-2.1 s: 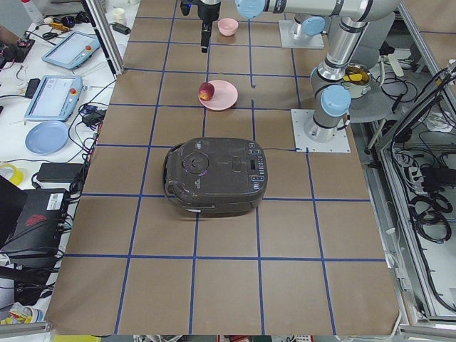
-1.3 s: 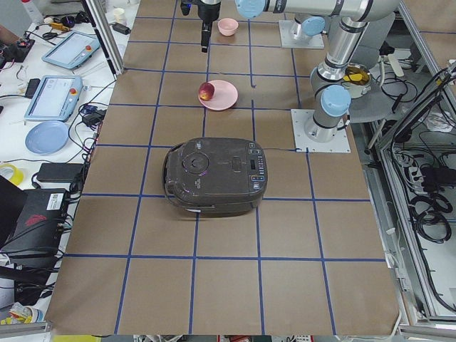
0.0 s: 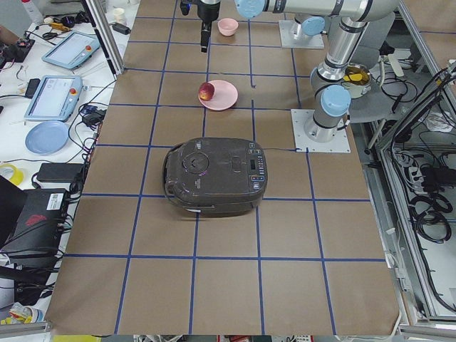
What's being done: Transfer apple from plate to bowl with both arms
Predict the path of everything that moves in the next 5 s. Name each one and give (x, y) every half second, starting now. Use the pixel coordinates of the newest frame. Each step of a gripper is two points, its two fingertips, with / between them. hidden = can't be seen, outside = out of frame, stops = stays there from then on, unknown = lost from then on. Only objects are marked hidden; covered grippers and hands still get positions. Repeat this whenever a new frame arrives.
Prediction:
left gripper: (204, 52)/(204, 46) (204, 52)/(205, 46) (205, 52)/(206, 46) (206, 52)/(207, 46) (206, 53)/(207, 47) (207, 61)/(207, 55) (208, 76)/(209, 70) (206, 86)/(207, 79) (201, 91)/(202, 84) (202, 93)/(203, 87) (203, 95)/(204, 89)
right gripper: outside outside outside outside outside outside (226, 17)/(226, 12) (226, 20)/(226, 15) (225, 26)/(225, 21) (223, 30)/(223, 26) (221, 34)/(221, 32)

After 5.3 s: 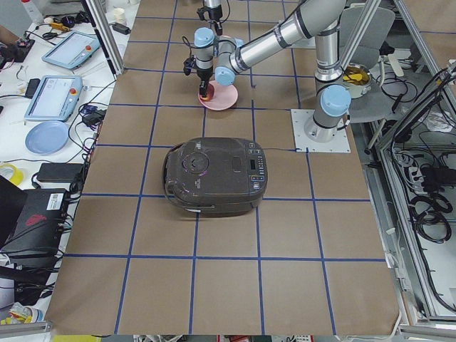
red apple: (206, 91) (206, 85) (206, 79) (210, 66) (216, 47) (221, 41) (224, 48) (227, 48) (230, 47) stops
left gripper: (203, 97)/(204, 90) (204, 90)/(205, 84) (204, 83)/(206, 77) (208, 70)/(209, 65) (216, 51)/(217, 45) (221, 45)/(222, 39) (223, 50)/(224, 44) (218, 50)/(219, 44) (212, 49)/(213, 43) (209, 49)/(210, 43) (207, 50)/(208, 44)

